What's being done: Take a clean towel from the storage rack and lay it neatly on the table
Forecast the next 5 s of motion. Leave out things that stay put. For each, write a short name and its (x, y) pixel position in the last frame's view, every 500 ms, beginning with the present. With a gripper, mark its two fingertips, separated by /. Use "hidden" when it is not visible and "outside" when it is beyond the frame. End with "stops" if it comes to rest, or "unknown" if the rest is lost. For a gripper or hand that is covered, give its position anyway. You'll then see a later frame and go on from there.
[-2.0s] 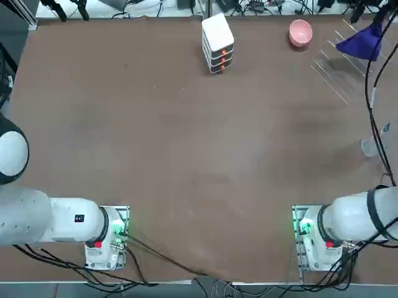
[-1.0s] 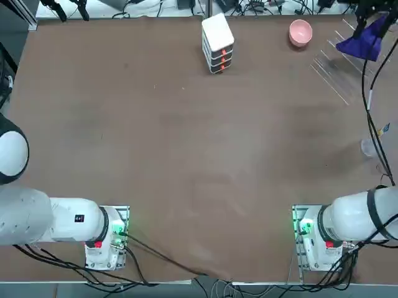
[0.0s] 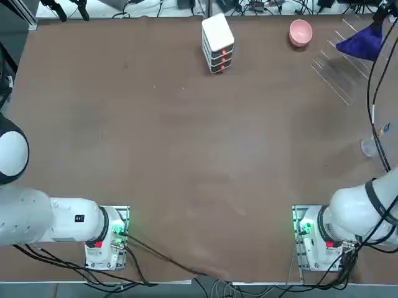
purple towel: (363, 43) (363, 43) (363, 43) (363, 43) (363, 43) (363, 43) (363, 43) (364, 42) (337, 60) (314, 75) (292, 88)
right gripper: (374, 20)/(381, 24) (371, 31)/(378, 31) (369, 37)/(376, 35) (368, 28)/(374, 29) (368, 26)/(372, 27) (371, 24)/(374, 25) (376, 20)/(378, 22) (378, 16)/(381, 17) (346, 30)/(348, 31) (320, 47)/(322, 48) (296, 64)/(299, 65)

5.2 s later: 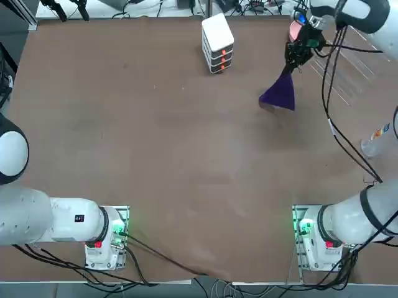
purple towel: (280, 94) (293, 102) (308, 106) stops
right gripper: (284, 73)/(287, 74) (305, 81)/(307, 82) (323, 89)/(325, 91) (319, 83)/(327, 86) (321, 78)/(332, 83) (319, 81)/(331, 85) (319, 87)/(329, 90) (320, 88)/(329, 92) (320, 90)/(327, 93) stops

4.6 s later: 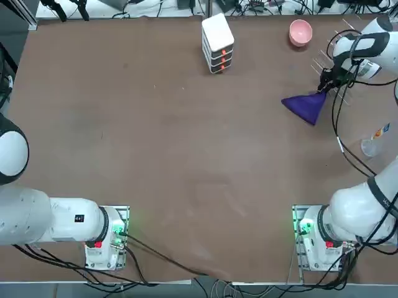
purple towel: (308, 106) (308, 106) (308, 106) (308, 106) (308, 106) (307, 106) (305, 108) (300, 112) (301, 119) stops
right gripper: (318, 91)/(324, 94) (319, 90)/(325, 93) (320, 91)/(324, 93) (321, 91)/(324, 93) (323, 87)/(325, 88) (318, 93)/(321, 94) (308, 110)/(310, 112) (298, 119)/(301, 120) (289, 122)/(297, 123) (287, 101)/(302, 104) (283, 99)/(298, 103)

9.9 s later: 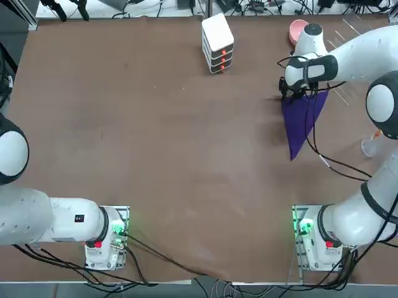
purple towel: (302, 119) (302, 119) (302, 119) (302, 119) (302, 119) (302, 119) (302, 120) (303, 121) (309, 124) (314, 128) (316, 129)
right gripper: (283, 100)/(290, 103) (283, 100)/(290, 102) (284, 100)/(290, 102) (285, 100)/(290, 102) (286, 101)/(290, 103) (288, 102)/(291, 104) (304, 110)/(307, 111) (322, 119)/(327, 120) (332, 125)/(342, 126) (343, 131)/(357, 133) (338, 104)/(358, 106)

